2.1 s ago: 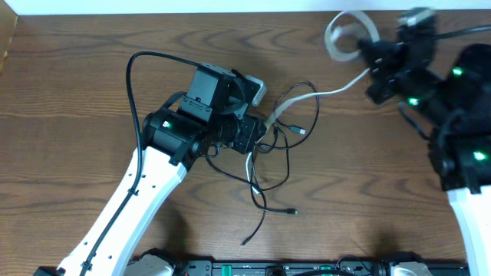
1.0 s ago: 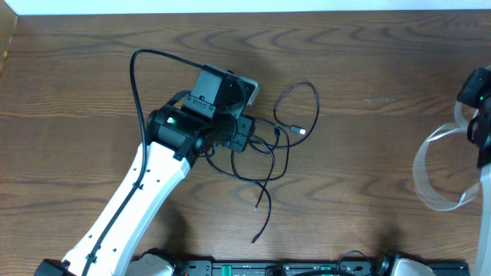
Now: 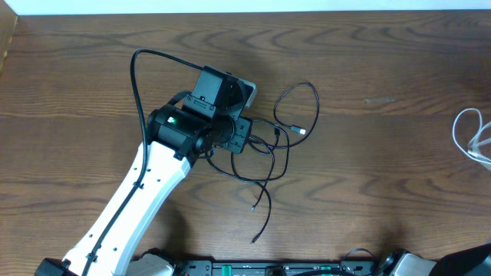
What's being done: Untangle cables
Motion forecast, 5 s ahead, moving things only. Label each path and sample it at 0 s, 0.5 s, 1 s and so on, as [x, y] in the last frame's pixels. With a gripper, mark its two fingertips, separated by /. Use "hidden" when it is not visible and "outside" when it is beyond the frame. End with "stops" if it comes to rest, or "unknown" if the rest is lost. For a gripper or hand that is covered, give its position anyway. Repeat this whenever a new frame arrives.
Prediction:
white cable: [476, 140] [477, 150] [477, 153] [477, 153] [477, 153] [477, 153] hidden hidden [477, 153] stops
short black cable: [262, 158] [262, 158] [262, 158] [262, 158] [262, 158] [261, 159] [316, 76] [345, 54] [364, 52] [413, 95] [463, 138]
long black USB cable: [268, 151] [268, 151] [268, 151] [268, 151] [268, 151] [268, 151] [281, 114] [288, 104] [294, 103] stops
robot's left gripper: [234, 125]/[249, 131] [234, 125]/[249, 132] [214, 123]/[235, 127] [163, 131]/[187, 126] [159, 132]/[183, 125] stops
robot's right gripper: outside outside [386, 95]/[410, 101] [296, 137]/[318, 132] [259, 155]/[275, 145] [266, 153]/[266, 153] [349, 37]/[349, 37] outside outside outside outside

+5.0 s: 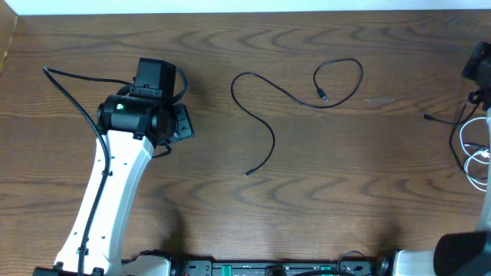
short black cable: [463, 138] [466, 144] [468, 149] stops
long black USB cable: [294, 103] [294, 103] [294, 103] [294, 103] [294, 103] [293, 103] [299, 118] [308, 132] stops
robot's left gripper: [159, 132]/[183, 126] [159, 133]/[183, 127] [159, 133]/[183, 127] [161, 133]/[185, 127] [164, 134]/[188, 127] [164, 134]/[188, 127] [166, 134]/[190, 128] [194, 131]/[218, 126] [244, 136]/[271, 144] [250, 151]/[262, 157] [262, 161]/[264, 162]
robot's right gripper: outside outside [457, 74]/[480, 90] [350, 79]/[376, 77] [338, 65]/[364, 67] [345, 76]/[361, 78] [364, 97]/[364, 97] [378, 128]/[378, 128] stops

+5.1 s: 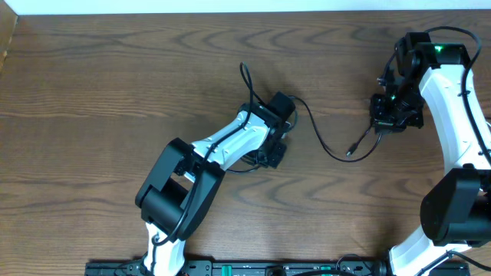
long black USB cable: [310, 136] [317, 125] [314, 125] [307, 127] [304, 130] [305, 132] [311, 139] [327, 151] [341, 160] [345, 165] [345, 167]
robot's left gripper: [266, 163]/[267, 163] [322, 132]/[324, 132] [323, 135]/[325, 135] [308, 136]/[310, 137] [312, 136]/[313, 137] [314, 135]/[316, 136] [322, 134]/[323, 134] [304, 139]/[319, 146] [253, 138]/[271, 145] [232, 131]/[251, 136] [232, 132]/[251, 136]
robot's right gripper: [377, 132]/[377, 132] [340, 126]/[340, 126] [318, 110]/[318, 110] [316, 111]/[316, 111] [308, 117]/[310, 117] [310, 123]/[313, 124] [311, 123]/[312, 124] [315, 127]/[315, 127] [372, 151]/[372, 151] [375, 181]/[375, 181] [355, 189]/[366, 191]

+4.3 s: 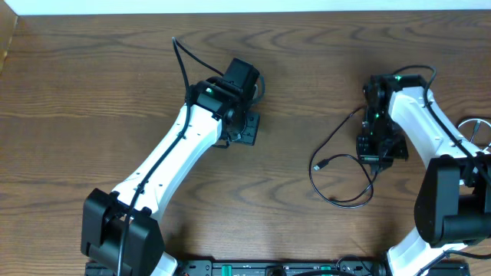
long black USB cable: [345, 164] [345, 166] [345, 169] [350, 153] [417, 110] [443, 109] stops
robot's left gripper: [233, 131]/[252, 136] [232, 132]/[251, 136] [232, 132]/[251, 136] [232, 132]/[251, 136] [231, 133]/[250, 137] [231, 133]/[250, 137] [202, 120]/[235, 122] [149, 148]/[187, 138] [138, 159]/[176, 147] [125, 181]/[167, 169] [124, 182]/[166, 171]
robot's right gripper: [374, 171]/[374, 171] [365, 189]/[371, 189] [359, 191]/[364, 192] [366, 176]/[366, 176] [457, 99]/[457, 99] outside [416, 89]/[448, 102] [356, 108]/[394, 109] [356, 122]/[395, 122] [373, 145]/[418, 143] [372, 165]/[418, 163]

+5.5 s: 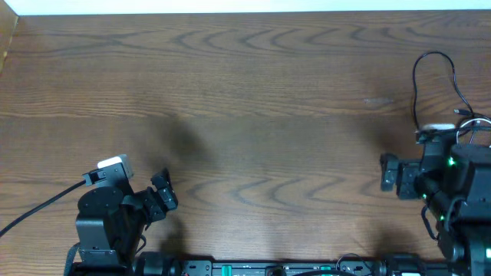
robot's right gripper: [383, 153]/[432, 152] [390, 138]/[443, 136] [371, 149]/[418, 145] [369, 148]/[416, 143] [360, 157]/[404, 150] [360, 157]/[403, 150] [360, 157]/[403, 150] [360, 157]/[404, 150] [372, 153]/[416, 153] stops

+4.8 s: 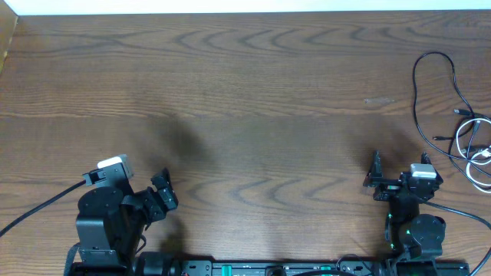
robot's left gripper: [124, 182]/[166, 171] [126, 187]/[167, 177] [138, 169]/[176, 162] [135, 150]/[175, 147] [140, 153]/[180, 153] [144, 155]/[184, 157] stops

